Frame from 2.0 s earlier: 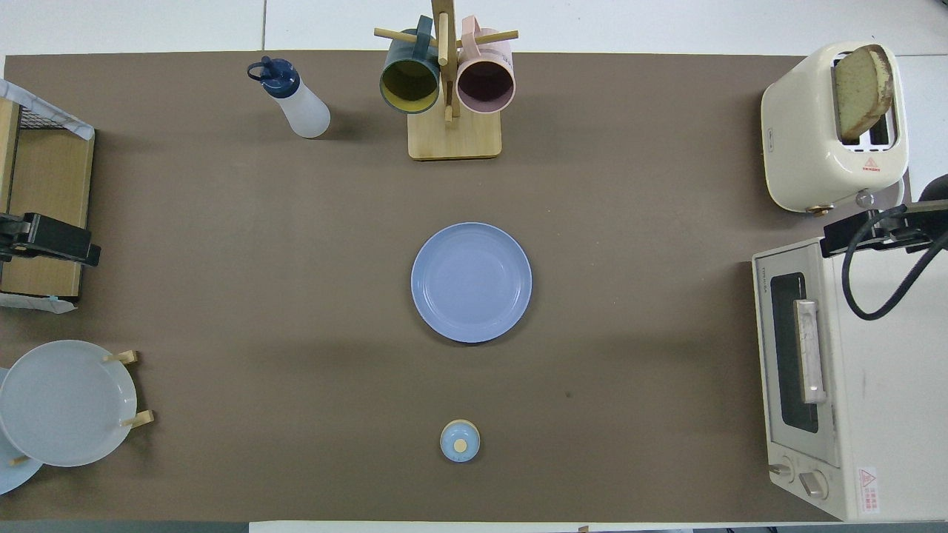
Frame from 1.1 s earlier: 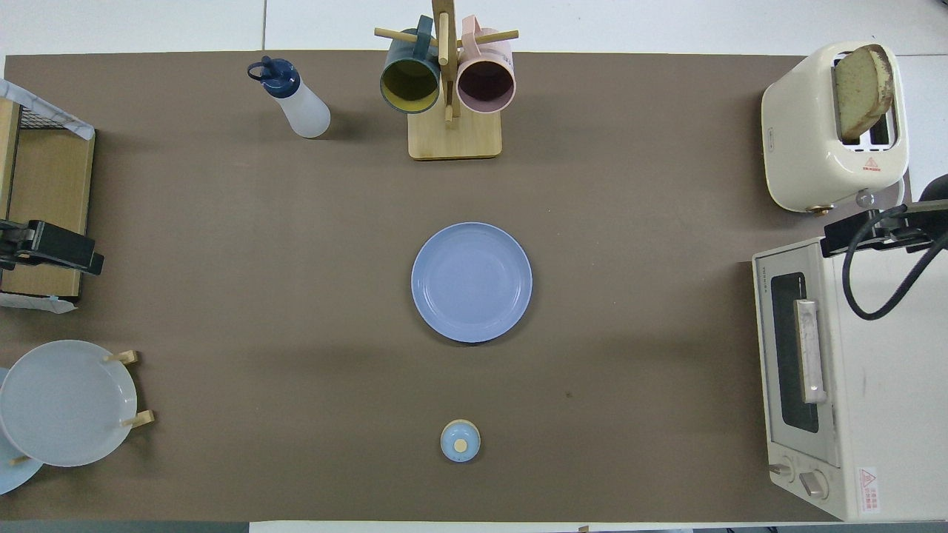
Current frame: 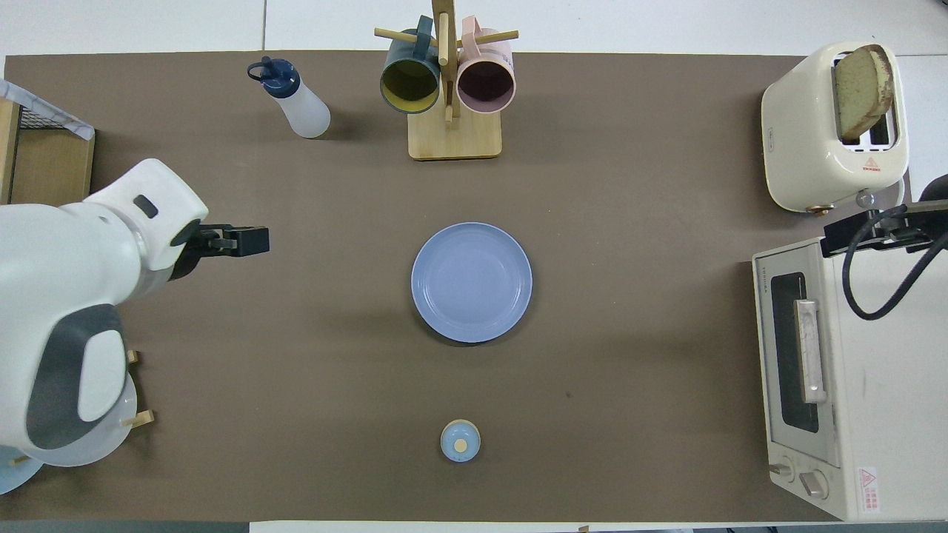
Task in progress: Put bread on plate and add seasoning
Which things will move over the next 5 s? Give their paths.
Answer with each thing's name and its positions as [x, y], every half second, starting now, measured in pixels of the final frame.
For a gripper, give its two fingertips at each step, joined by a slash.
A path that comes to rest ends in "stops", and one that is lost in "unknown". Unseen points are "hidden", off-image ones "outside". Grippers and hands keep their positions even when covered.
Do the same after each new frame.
slice of bread: [861, 93] [861, 93] [861, 93] [861, 93] [861, 93] [861, 93] [861, 93] [861, 93] [863, 86] [854, 67] [755, 87]
robot's left gripper: [262, 231]/[195, 229] [330, 224]/[271, 224] [356, 215]/[300, 215] [338, 180]/[285, 184] [330, 151]/[279, 158] [333, 129]/[283, 137] [328, 102]/[276, 111] [324, 104]/[272, 112] [320, 97]/[269, 104] [330, 98]/[279, 104] [319, 96]/[266, 100]
robot's right gripper: [907, 243]/[827, 247] [907, 243]/[827, 247] outside/[880, 147] outside/[917, 94] outside/[900, 78] [945, 67]/[875, 70] [923, 79]/[864, 80] [902, 89]/[859, 90] [891, 86]/[883, 87] [892, 50]/[885, 52] [779, 72]/[773, 74]

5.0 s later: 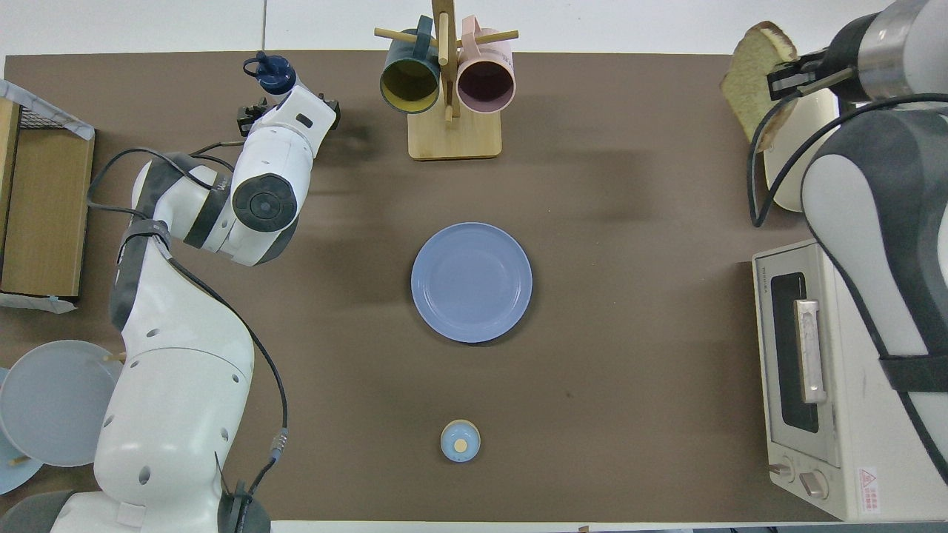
white squeeze bottle with blue cap: [289, 96] [289, 95] [289, 91] [290, 87] [283, 80] [278, 99] [269, 150] [255, 232] [281, 300] [307, 329] [315, 329]
slice of bread: [760, 84] [597, 174] [500, 233] [466, 260] [463, 265] [467, 268] [470, 272] [483, 278] stops
robot's left gripper: [319, 96]/[266, 100] [325, 96]/[275, 100] [316, 88]/[276, 91] [314, 85]/[284, 87] [303, 73]/[276, 73] [299, 96]/[270, 95] [292, 156]/[261, 150] [255, 260]/[230, 238] [283, 336]/[273, 305] [306, 352]/[300, 320] [318, 353]/[311, 321]
robot's right gripper: [784, 70]/[778, 72] [611, 158]/[605, 157] [518, 218]/[513, 217] [469, 257]/[465, 256] [472, 261]/[468, 261] [476, 265]/[471, 265] [489, 276]/[482, 275] [536, 269]/[487, 264] [550, 254]/[490, 247] [528, 263]/[470, 232] [447, 333]/[379, 301]

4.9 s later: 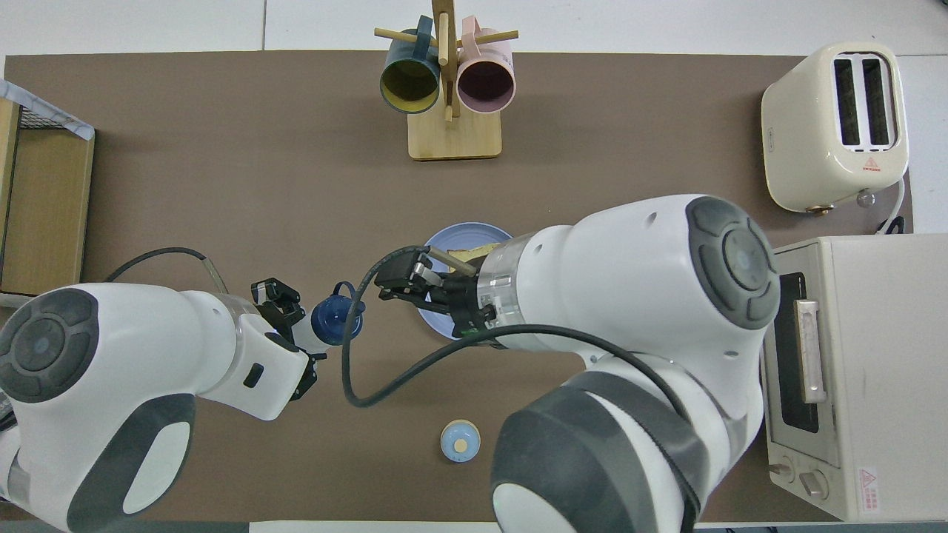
robot's right gripper: [454, 326]/[388, 291] [424, 331]/[351, 302] [400, 326]/[341, 297] [393, 322]/[341, 292] [380, 320]/[343, 297] [377, 319]/[345, 298] [374, 319]/[345, 298] [363, 310]/[353, 303] [360, 309]/[351, 302] [373, 294]/[366, 285] [394, 262]/[389, 255]

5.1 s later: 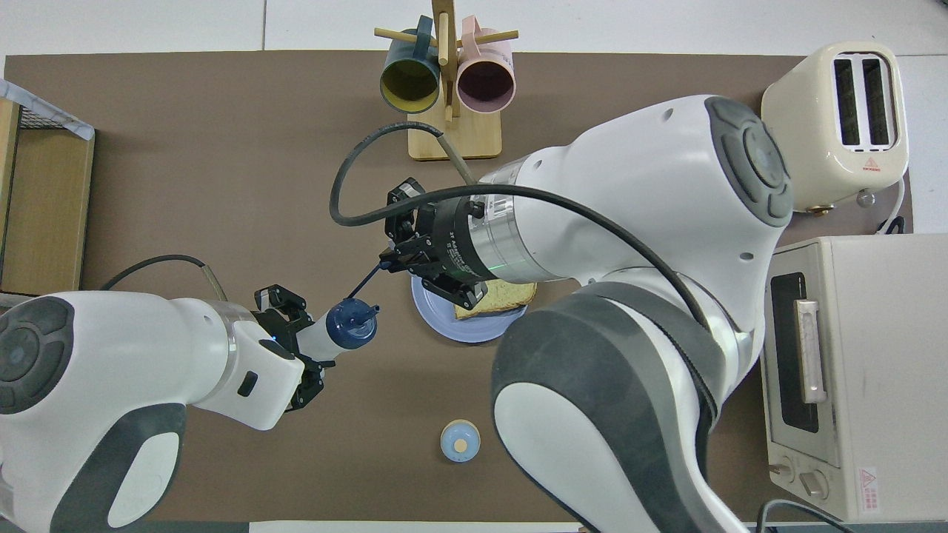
white squeeze bottle with blue cap: [329, 335] [326, 336] [345, 314] [404, 299] [410, 305] [390, 296] [385, 292] [398, 294] [402, 289] [383, 257] [407, 270]
robot's left gripper: [326, 360]/[319, 327] [320, 362]/[313, 330] [324, 341]/[315, 310] [379, 322]/[369, 293] [399, 327]/[394, 298] [378, 306]/[377, 276] [354, 285]/[357, 256] [377, 296]/[386, 267] [379, 296]/[388, 267] [357, 258]/[366, 229] [384, 273]/[394, 245]
robot's right gripper: [394, 263]/[389, 255] [419, 291]/[378, 243] [581, 257]/[512, 231] [725, 226]/[647, 223] [807, 214]/[728, 215] [844, 227]/[765, 229] [873, 229]/[793, 229] [871, 233]/[791, 234] [883, 245]/[802, 245] stops

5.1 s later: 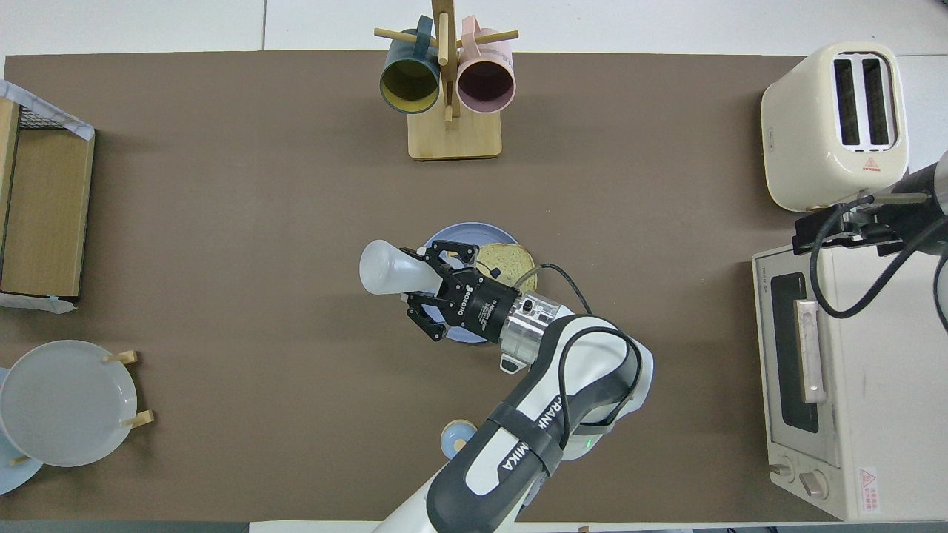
white squeeze bottle with blue cap: [410, 272] [397, 265] [357, 244] [300, 193] [241, 141] [243, 129] [284, 133] [294, 144] stops
robot's left gripper: [389, 277]/[399, 249] [375, 265]/[385, 237] [341, 250]/[344, 222] [260, 209]/[238, 183] [253, 158]/[220, 147] [272, 135]/[242, 133] [310, 134]/[284, 132] [314, 142]/[289, 139] [308, 137]/[283, 133] stops

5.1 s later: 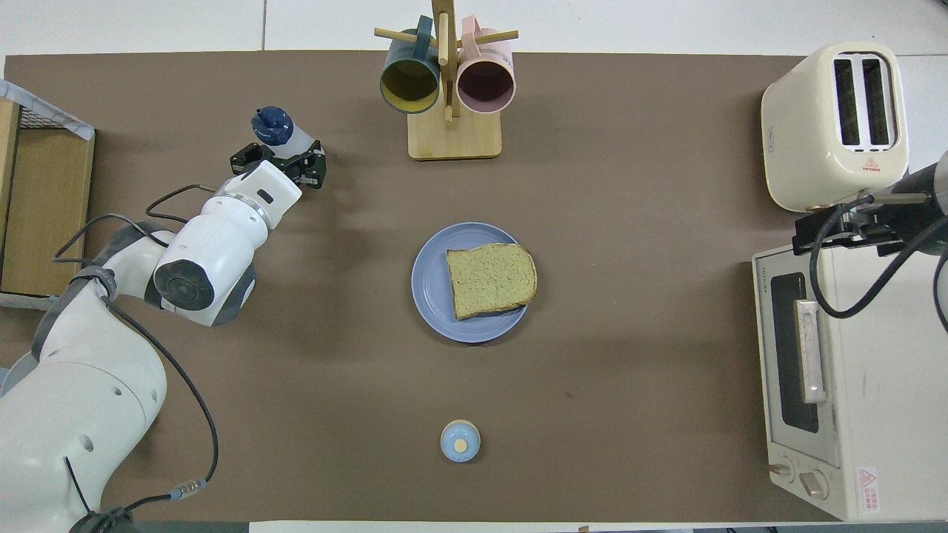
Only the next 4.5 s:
robot's left gripper: [315, 141]/[281, 136] [316, 153]/[268, 146] [302, 187]/[250, 180] [358, 222]/[298, 219] [322, 210]/[245, 211] [142, 220]/[53, 208] [73, 240]/outside [51, 234]/outside [54, 247]/outside [88, 259]/[8, 255]

